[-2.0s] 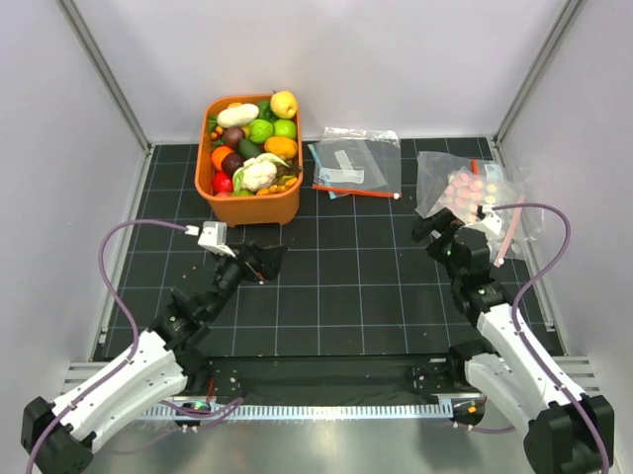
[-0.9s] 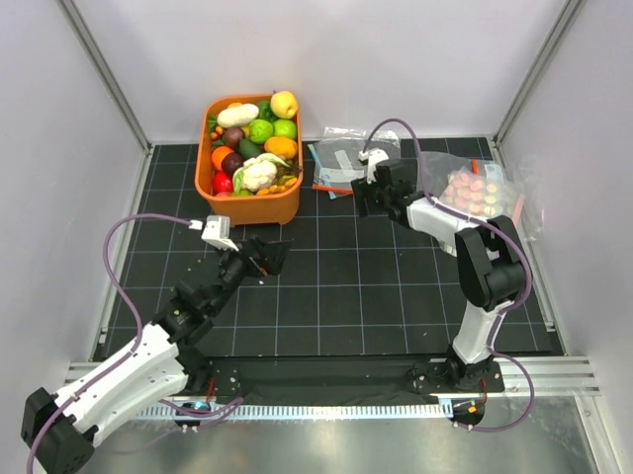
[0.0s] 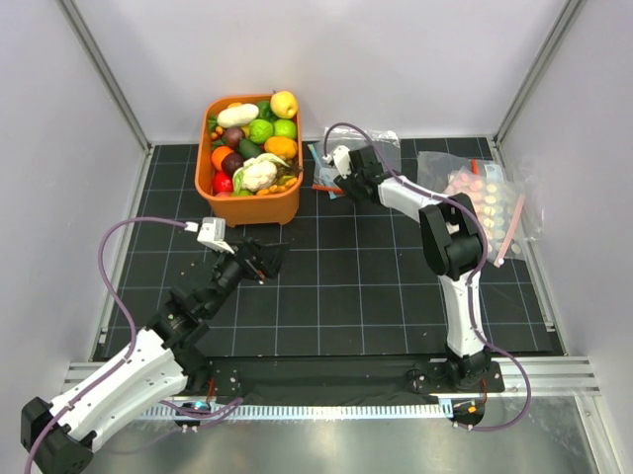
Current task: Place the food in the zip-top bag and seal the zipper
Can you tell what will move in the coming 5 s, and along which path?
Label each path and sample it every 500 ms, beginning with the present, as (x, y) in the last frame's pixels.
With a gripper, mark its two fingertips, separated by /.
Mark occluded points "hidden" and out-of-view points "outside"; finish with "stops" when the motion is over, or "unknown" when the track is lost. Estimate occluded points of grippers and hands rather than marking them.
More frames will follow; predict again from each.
clear zip-top bag with orange zipper: (358, 163) (360, 161) (361, 162) (361, 163) (361, 172) (361, 205) (358, 230) (359, 230) (363, 220) stops
robot's right gripper: (355, 196)/(365, 185) (359, 188)/(360, 187) (361, 193)/(365, 191) (354, 163)/(374, 161) (363, 192)/(382, 192) (346, 249)/(365, 245) (323, 257)/(342, 245) (332, 258)/(343, 249) (341, 251)/(341, 251) (332, 260)/(358, 245) (334, 254)/(360, 239)

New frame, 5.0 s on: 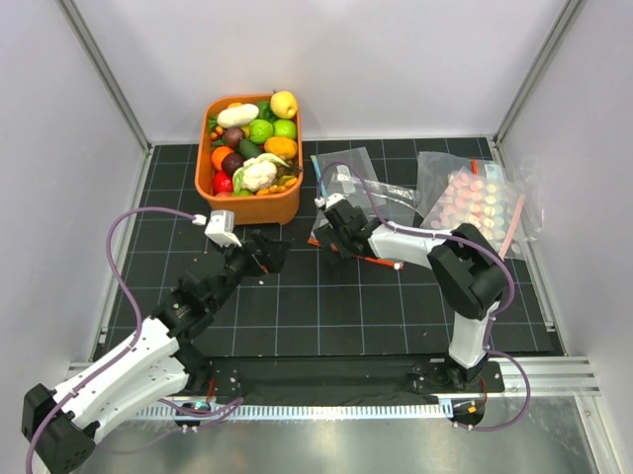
clear zip-top bag with orange zipper: (363, 220) (363, 214) (358, 219) (351, 245) (345, 237) (337, 238) (339, 242) (343, 249) (346, 256) (344, 256) (342, 249)
robot's left gripper: (259, 242)/(288, 241) (259, 242)/(288, 241) (260, 242)/(289, 242) (271, 250)/(300, 250) (300, 255)/(325, 258) (306, 251)/(328, 255) (310, 251)/(328, 255) (316, 250)/(316, 250) (313, 251)/(313, 251) (313, 249)/(313, 249) (309, 247)/(309, 247)
robot's right gripper: (334, 254)/(360, 239) (339, 240)/(356, 235) (338, 240)/(338, 240) (334, 252)/(334, 252) (333, 242)/(333, 242) (329, 246)/(329, 246) (328, 247)/(328, 247) (330, 246)/(330, 246) (322, 251)/(334, 246) (312, 259)/(320, 255) (338, 245)/(338, 245)

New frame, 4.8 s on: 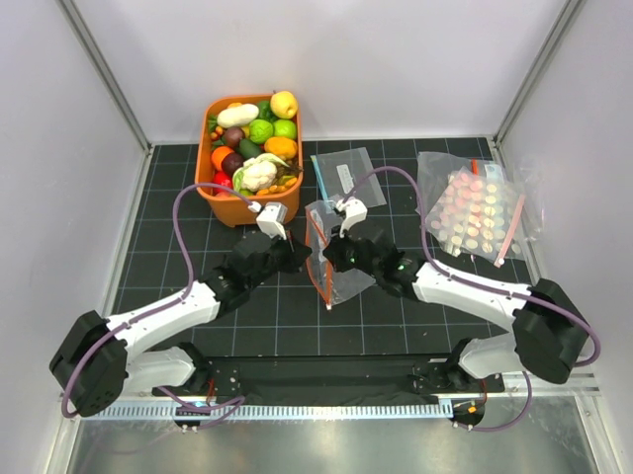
clear zip-top bag with orange zipper: (341, 253) (343, 243) (343, 244) (337, 245) (333, 247) (332, 242) (343, 226) (368, 218) (385, 212) (382, 217) (379, 223)
robot's left gripper: (310, 248)/(310, 248) (310, 247)/(310, 247) (309, 249)/(309, 249) (305, 249)/(305, 249) (303, 247)/(303, 247) (301, 244)/(301, 244) (304, 246)/(304, 246) (298, 245)/(316, 246) (264, 235)/(297, 233) (229, 197)/(266, 185) (238, 183)/(273, 179)
robot's right gripper: (326, 251)/(326, 251) (358, 236)/(361, 236) (367, 232)/(381, 230) (354, 242)/(360, 240) (343, 245)/(352, 242) (343, 248)/(343, 248) (372, 228)/(372, 228) (384, 228)/(384, 228) (394, 226)/(394, 226) (386, 229)/(386, 229) (379, 230)/(379, 230)

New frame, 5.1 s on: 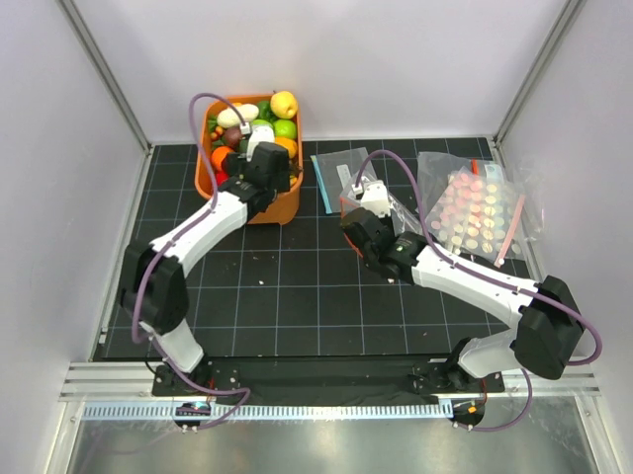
clear zip-top bag with orange zipper: (379, 223) (379, 223) (379, 223) (379, 223) (379, 223) (376, 224) (360, 230) (357, 235) (363, 238) (364, 229) (357, 247)
white cauliflower with green leaves: hidden hidden hidden (257, 175) (254, 175) (257, 153) (299, 201) (329, 227) (334, 238) (334, 252) (321, 252)
robot's left gripper: (240, 181)/(275, 178) (237, 172)/(271, 172) (242, 155)/(277, 157) (247, 164)/(280, 170) (251, 166)/(264, 167) (245, 143)/(260, 141) (283, 199)/(291, 197) (316, 225)/(321, 224) (322, 234)/(327, 233) (325, 245)/(333, 244) (311, 245)/(321, 242)
robot's right gripper: (378, 230)/(378, 230) (376, 231)/(376, 231) (376, 231)/(376, 231) (375, 232)/(375, 232) (375, 232)/(375, 232) (373, 232)/(373, 232) (353, 238)/(353, 238) (355, 243)/(355, 243) (360, 239)/(360, 239) (359, 236)/(359, 236) (338, 250)/(338, 250)

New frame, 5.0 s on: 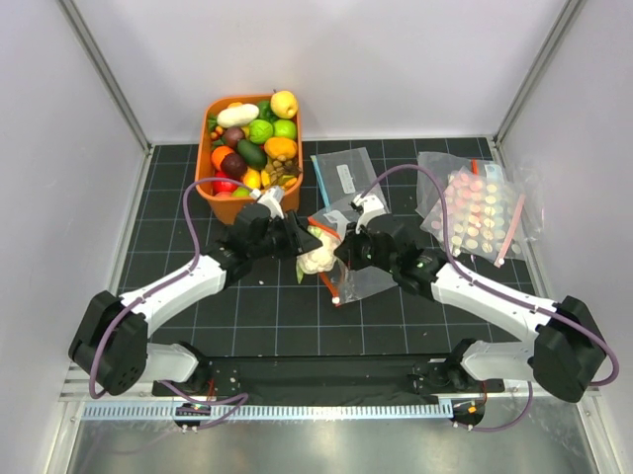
clear zip-top bag with orange zipper: (356, 249) (362, 254) (368, 265) (371, 262) (370, 259) (368, 256) (366, 254) (364, 251) (370, 254) stops
white cauliflower with green leaves: (319, 252) (321, 248) (342, 258) (355, 264) (355, 261) (355, 257) (354, 254) (354, 251) (373, 256) stops
robot's left gripper: (310, 245)/(320, 243) (312, 240)/(321, 236) (332, 247)/(339, 242) (337, 256)/(354, 252) (322, 246)/(349, 247) (309, 240)/(334, 241) (324, 252)/(324, 252) (331, 228)/(336, 229) (278, 212)/(317, 214) (272, 164)/(308, 163) (277, 174)/(305, 176)
robot's right gripper: (336, 252)/(336, 252) (324, 254)/(324, 254) (344, 244)/(344, 244) (348, 237)/(348, 237) (350, 235)/(350, 235) (361, 232)/(361, 232) (373, 227)/(373, 227) (406, 223)/(406, 223) (402, 228)/(402, 228) (398, 227)/(398, 227) (396, 228)/(396, 228)

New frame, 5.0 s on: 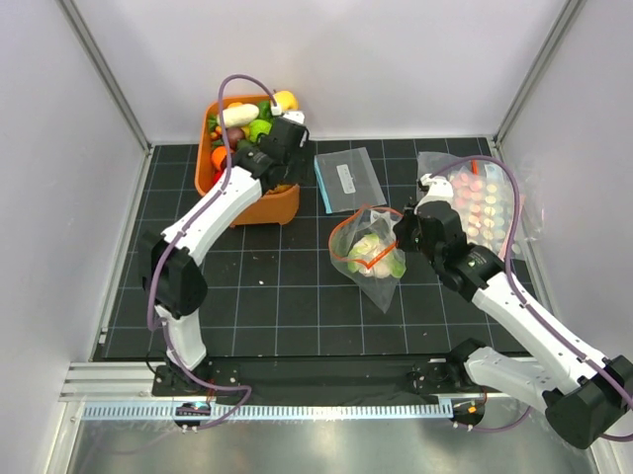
bunch of tan longan fruit: hidden (282, 172) (282, 172) hidden hidden (284, 155) (287, 139) (312, 173) (366, 231) (377, 225) (374, 228)
robot's left gripper: (277, 174)/(305, 176) (276, 169)/(299, 169) (278, 164)/(307, 165) (287, 162)/(307, 167) (290, 164)/(292, 165) (278, 155)/(278, 155) (274, 130)/(274, 130) (286, 174)/(286, 174) (326, 223)/(326, 223) (344, 225)/(344, 225) (337, 228)/(338, 228)

